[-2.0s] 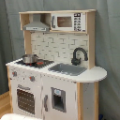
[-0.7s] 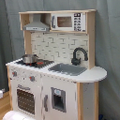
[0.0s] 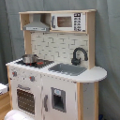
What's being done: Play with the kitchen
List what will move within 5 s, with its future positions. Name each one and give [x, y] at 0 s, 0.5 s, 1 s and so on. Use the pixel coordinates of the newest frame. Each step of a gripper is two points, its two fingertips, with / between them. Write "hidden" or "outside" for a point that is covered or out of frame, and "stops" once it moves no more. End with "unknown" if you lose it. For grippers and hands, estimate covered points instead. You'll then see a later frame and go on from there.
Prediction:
gripper: [0, 81]/[8, 84] [7, 78]/[15, 81] [14, 79]/[21, 81] [20, 81]/[28, 83] [25, 81]/[33, 83] [28, 80]/[36, 82] [27, 79]/[35, 81] [28, 78]/[37, 79] [32, 79]/[32, 79] stops

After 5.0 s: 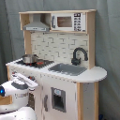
gripper: [33, 79]/[33, 79] [32, 79]/[32, 79] [32, 79]/[32, 79] [32, 79]/[32, 79] [32, 78]/[32, 78] [31, 76]/[33, 81] [28, 73]/[34, 82] [26, 77]/[33, 84] [24, 75]/[32, 83] [23, 73]/[31, 80] [22, 69]/[30, 75]

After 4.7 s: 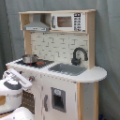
gripper: [22, 72]/[30, 79] [22, 68]/[30, 73] [20, 64]/[29, 68] [17, 65]/[26, 68] [19, 67]/[29, 68] [23, 63]/[32, 64] [26, 58]/[35, 59] [29, 54]/[38, 54] [34, 50]/[43, 49] [38, 46]/[47, 46] [39, 40]/[48, 40]

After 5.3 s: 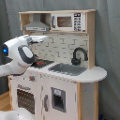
gripper: [37, 37]/[47, 37] [42, 34]/[51, 35] [46, 33]/[56, 33] [50, 31]/[60, 31] [50, 27]/[60, 27] [49, 26]/[59, 27] [48, 26]/[58, 26] [50, 27]/[59, 28] [50, 27]/[59, 27] [50, 26]/[59, 26] [54, 26]/[54, 26]

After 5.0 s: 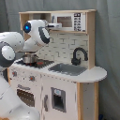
gripper: [54, 26]/[54, 26] [53, 26]/[53, 26] [52, 26]/[52, 26] [51, 27]/[51, 27] [50, 27]/[50, 27] [49, 27]/[49, 27] [49, 27]/[49, 27] [43, 26]/[54, 27] [36, 20]/[47, 21] [28, 13]/[39, 14] [20, 10]/[32, 11]

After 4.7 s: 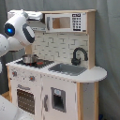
gripper: [25, 11]/[36, 12] [21, 10]/[33, 12] [24, 11]/[35, 15] [25, 13]/[35, 18] [24, 14]/[34, 20] [24, 15]/[34, 22] [25, 16]/[34, 23] [27, 16]/[36, 24] [29, 16]/[37, 24] [30, 17]/[38, 26] [32, 18]/[39, 27]

